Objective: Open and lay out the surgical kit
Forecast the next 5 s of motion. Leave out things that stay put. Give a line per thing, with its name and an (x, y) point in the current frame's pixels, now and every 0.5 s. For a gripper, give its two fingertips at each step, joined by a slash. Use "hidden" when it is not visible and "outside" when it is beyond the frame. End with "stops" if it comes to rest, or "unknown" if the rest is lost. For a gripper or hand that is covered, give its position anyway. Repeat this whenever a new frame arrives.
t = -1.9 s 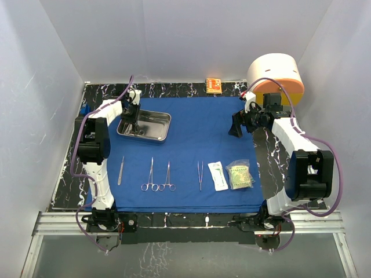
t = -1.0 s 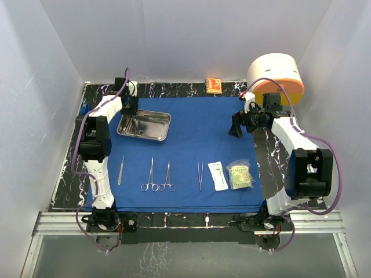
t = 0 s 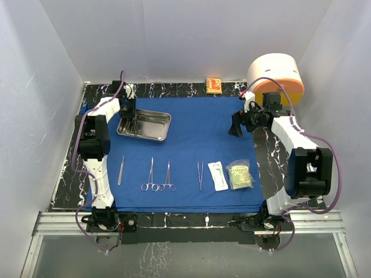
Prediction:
slim steel tweezers: (128, 125) (128, 125) (128, 125) (127, 124) (127, 124) (127, 124) (127, 124) (128, 123) (131, 120) (133, 117) (137, 116)
small steel scissors: (137, 128) (137, 128) (137, 128) (137, 128) (136, 127) (136, 127) (135, 127) (132, 127) (134, 125) (137, 123) (144, 121)
robot's left gripper: (132, 118)/(136, 118) (131, 118)/(135, 117) (131, 118)/(135, 117) (130, 118)/(134, 118) (128, 116)/(131, 116) (129, 117)/(133, 117) (129, 117)/(132, 117) (130, 118)/(132, 117) (132, 113)/(133, 113) (135, 105)/(136, 105) (139, 105)/(140, 105)

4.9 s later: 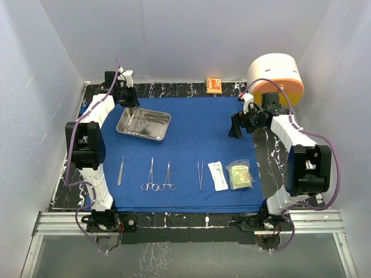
slim steel tweezers: (136, 115) (142, 119) (144, 120) (163, 119) (178, 117) (177, 116) (177, 118) (179, 119) (183, 121) (188, 116) (187, 120)
small steel scissors: (143, 120) (150, 127) stops
robot's left gripper: (138, 105)/(140, 105) (146, 110)/(147, 110) (148, 111)/(149, 111) (166, 99)/(166, 99) (185, 103)/(185, 103) (184, 101)/(185, 101) (184, 104)/(185, 103) (184, 104)/(185, 104) (183, 104)/(189, 105) (171, 105)/(175, 107) (182, 115)/(183, 117)
robot's right gripper: (228, 135)/(241, 126) (228, 135)/(241, 126) (228, 135)/(240, 127) (203, 125)/(211, 116) (178, 119)/(181, 113) (178, 113)/(184, 110) (178, 111)/(183, 110) (179, 110)/(180, 110) (183, 114)/(184, 114) (190, 108)/(190, 108) (187, 112)/(187, 112)

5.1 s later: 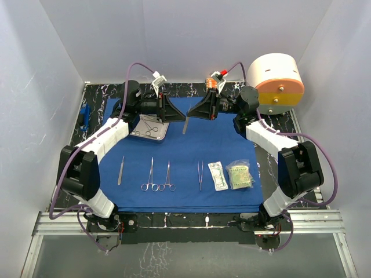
slim steel tweezers: (187, 122) (187, 123) (187, 125) (186, 123) (188, 126) (190, 145) (191, 173) (193, 174) (195, 177) stops
robot's left gripper: (185, 117)/(186, 119) (188, 119)/(189, 121) (185, 116)/(186, 119) (188, 122)/(188, 123) (189, 123)/(189, 123) (194, 152)/(195, 153) (192, 175)/(193, 175) (194, 176)/(195, 176) (195, 179)/(196, 178) stops
robot's right gripper: (186, 113)/(186, 112) (186, 114)/(186, 114) (186, 118)/(186, 117) (186, 115)/(186, 114) (186, 115)/(186, 113) (218, 112)/(225, 108) (236, 132)/(251, 125) (241, 133)/(258, 127) stops

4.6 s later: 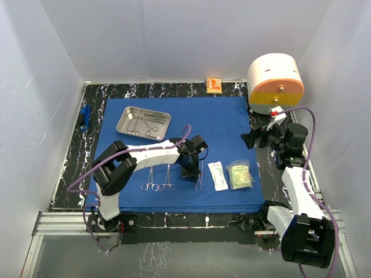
robot's left gripper: (196, 181)/(197, 181) (195, 181)/(196, 181) (194, 180)/(196, 180) (195, 181)/(197, 180) (195, 181)/(198, 180) (193, 182)/(197, 181) (183, 159)/(188, 158) (151, 111)/(159, 110) (134, 115)/(142, 115) stops
robot's right gripper: (242, 134)/(258, 127) (241, 135)/(258, 128) (241, 135)/(257, 128) (241, 135)/(257, 128) (241, 135)/(257, 128) (241, 135)/(257, 128) (242, 135)/(258, 128) (242, 126)/(257, 120) (240, 128)/(253, 122) (239, 132)/(250, 127) (239, 132)/(249, 128)

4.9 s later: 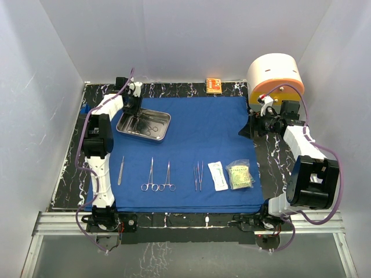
steel ring-handled clamp: (134, 126) (134, 126) (134, 126) (135, 123) (138, 116) (144, 117) (148, 121) stops
robot's left gripper: (135, 114)/(140, 115) (137, 115)/(141, 116) (138, 116)/(140, 116) (139, 116)/(140, 116) (138, 108)/(139, 108) (141, 97)/(142, 97) (141, 112)/(147, 113) (139, 120)/(148, 120) (140, 119)/(147, 119) (142, 116)/(148, 116) (143, 115)/(144, 115)

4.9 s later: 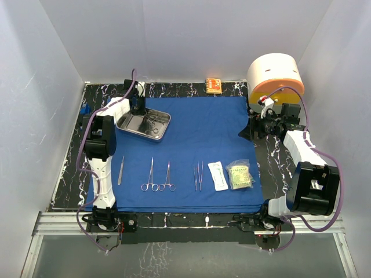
steel ring-handled clamp: (150, 119) (150, 120) (149, 121) (147, 123) (140, 125) stops
robot's left gripper: (143, 115)/(145, 115) (142, 117)/(148, 117) (146, 118)/(153, 118) (146, 119)/(148, 119) (140, 122)/(141, 122) (135, 117)/(139, 117) (136, 110)/(142, 111) (137, 114)/(142, 114) (138, 115)/(141, 115) (140, 115)/(141, 115) (139, 108)/(140, 108)

